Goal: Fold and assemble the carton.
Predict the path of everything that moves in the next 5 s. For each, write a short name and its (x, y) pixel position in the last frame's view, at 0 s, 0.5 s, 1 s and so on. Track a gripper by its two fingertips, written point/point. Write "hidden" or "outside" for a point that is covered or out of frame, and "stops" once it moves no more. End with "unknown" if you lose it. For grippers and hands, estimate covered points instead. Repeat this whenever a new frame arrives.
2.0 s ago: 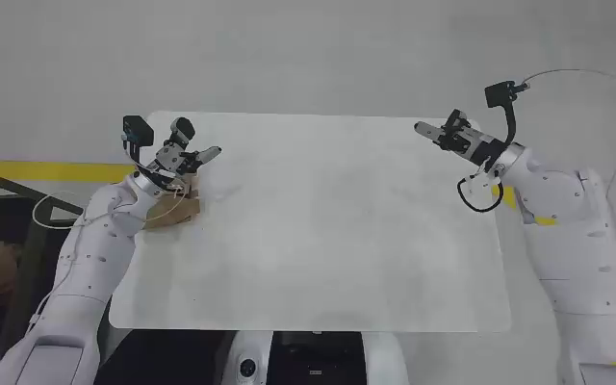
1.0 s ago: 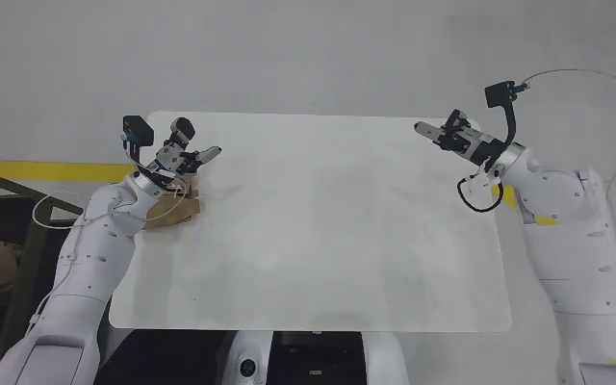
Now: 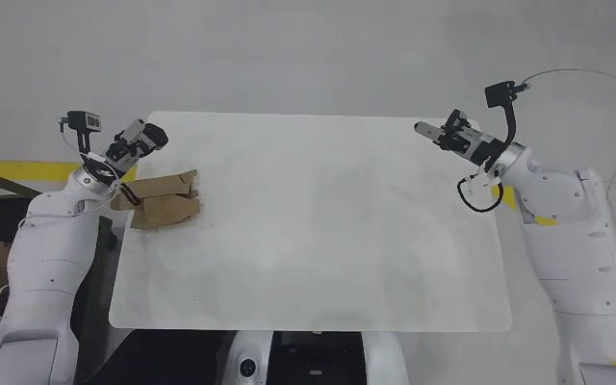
brown cardboard carton: (160, 199) (160, 199) (160, 199) (160, 199) (160, 199) (160, 199) (150, 189) (153, 157) (195, 157) (245, 167) (296, 176)
robot's left gripper: (162, 130)/(140, 122) (119, 144)/(89, 134) (96, 172)/(60, 159) (94, 202)/(71, 183) (117, 206)/(113, 185) (120, 196)/(120, 185) (103, 181)/(103, 181) (97, 141)/(97, 141) (145, 88)/(145, 88) (215, 86)/(215, 85) (278, 117)/(278, 117)

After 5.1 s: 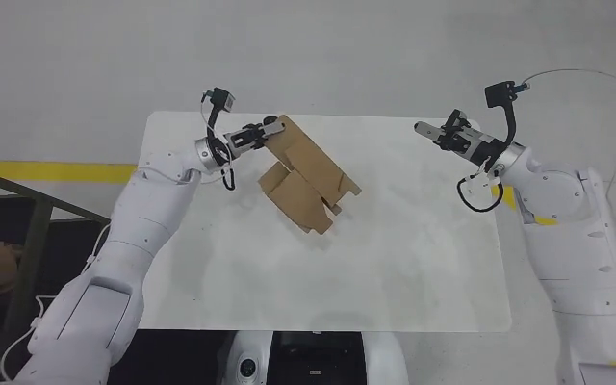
brown cardboard carton: (306, 178) (306, 198) (306, 203) (310, 206) (321, 214) (331, 222) (340, 223) (344, 214) (349, 206) (354, 188) (360, 164)
robot's left gripper: (285, 125)/(285, 125) (295, 147)/(295, 147) (295, 148)/(295, 148) (296, 148)/(296, 148) (317, 173)/(317, 173) (342, 172)/(342, 172) (353, 170)/(353, 170) (355, 169)/(355, 169) (338, 144)/(341, 143) (312, 135)/(307, 131) (320, 146)/(313, 140)
robot's right gripper: (415, 128)/(442, 118) (415, 128)/(442, 118) (415, 128)/(442, 118) (411, 135)/(437, 125) (383, 196)/(393, 185) (370, 215)/(364, 207) (357, 214)/(353, 209) (348, 212)/(348, 212) (356, 204)/(356, 204) (364, 161)/(364, 161) (376, 139)/(376, 139)

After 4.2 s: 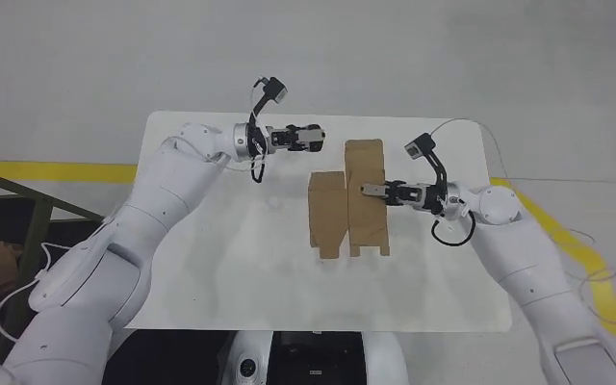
brown cardboard carton: (350, 202) (356, 178) (363, 155) (369, 131) (368, 128) (364, 131) (358, 164) (351, 185) (346, 202) stops
robot's left gripper: (322, 138)/(323, 135) (309, 137)/(303, 133) (322, 147)/(317, 140) (335, 142)/(333, 135) (335, 131)/(334, 130) (330, 130)/(330, 130) (328, 155)/(328, 155) (317, 180)/(317, 179) (320, 187)/(320, 187) stops
robot's right gripper: (361, 189)/(361, 189) (367, 151)/(367, 151) (383, 130)/(383, 130) (382, 125)/(382, 125) (381, 122)/(381, 123) (407, 116)/(396, 132) (434, 144)/(416, 152) (410, 183)/(391, 194) (400, 193)/(381, 204) (388, 199)/(378, 204) (382, 206)/(375, 209)

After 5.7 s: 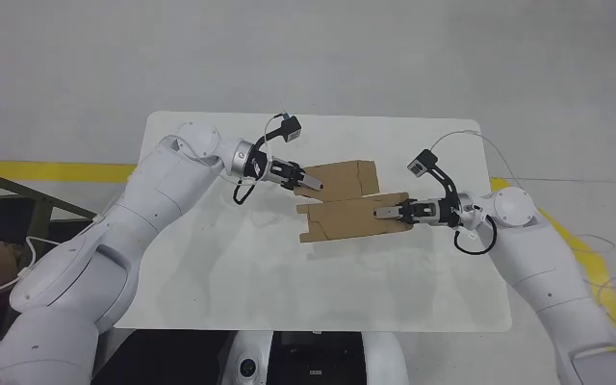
brown cardboard carton: (349, 202) (354, 197) (356, 196) (357, 193) (356, 192) stops
robot's left gripper: (323, 188)/(323, 188) (313, 182)/(318, 172) (312, 175)/(310, 159) (316, 170)/(309, 154) (323, 172)/(318, 154) (323, 173)/(321, 154) (327, 176)/(328, 163) (327, 177)/(328, 168) (328, 175)/(328, 171) stops
robot's right gripper: (374, 214)/(373, 214) (378, 210)/(378, 210) (378, 209)/(378, 209) (380, 206)/(380, 207) (378, 205)/(378, 206) (378, 206)/(378, 207) (379, 204)/(379, 205) (378, 206)/(377, 206) (378, 206)/(378, 206) (378, 206)/(378, 206) (408, 187)/(403, 193)

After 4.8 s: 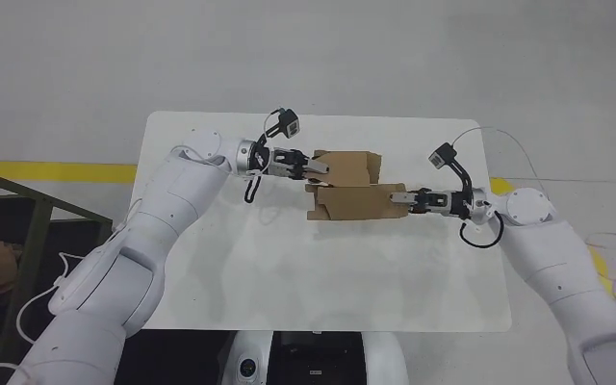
brown cardboard carton: (352, 188) (353, 192) (354, 196) (354, 197) (353, 196) (355, 195) (359, 197) (360, 198) (362, 198) stops
robot's left gripper: (330, 171)/(330, 170) (333, 181)/(333, 181) (335, 183)/(335, 182) (338, 184)/(338, 184) (339, 182)/(339, 182) (341, 183)/(341, 183) (340, 186)/(340, 186) (339, 187)/(339, 186) (341, 187)/(341, 187) (337, 187)/(339, 178) (339, 178)/(332, 164)
robot's right gripper: (392, 196)/(388, 200) (414, 175)/(404, 178) (389, 182)/(380, 184) (378, 181)/(370, 184) (370, 181)/(362, 186) (368, 178)/(360, 183) (372, 179)/(363, 185) (367, 181)/(363, 185) (364, 184)/(364, 184) stops

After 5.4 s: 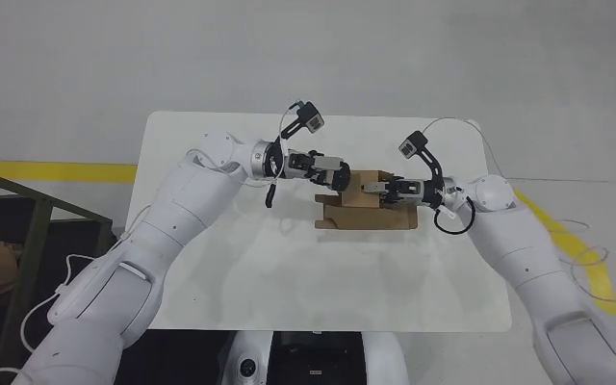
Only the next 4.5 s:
brown cardboard carton: (365, 200) (365, 200) (366, 198) (368, 195) (363, 199) (355, 204) (354, 207) (363, 196) (371, 185) (377, 178)
robot's left gripper: (350, 179)/(341, 164) (354, 181)/(354, 172) (355, 179)/(358, 173) (337, 172)/(334, 162) (330, 169)/(328, 158) (336, 166)/(334, 155) (343, 171)/(341, 159) (337, 171)/(335, 160) (345, 180)/(343, 170) (350, 184)/(348, 174)
robot's right gripper: (361, 187)/(361, 187) (360, 188)/(360, 188) (361, 185)/(361, 185) (366, 181)/(366, 181) (360, 187)/(360, 187) (351, 193)/(351, 193) (349, 194)/(349, 195) (363, 180)/(363, 180) (371, 169)/(371, 169) (380, 160)/(380, 160)

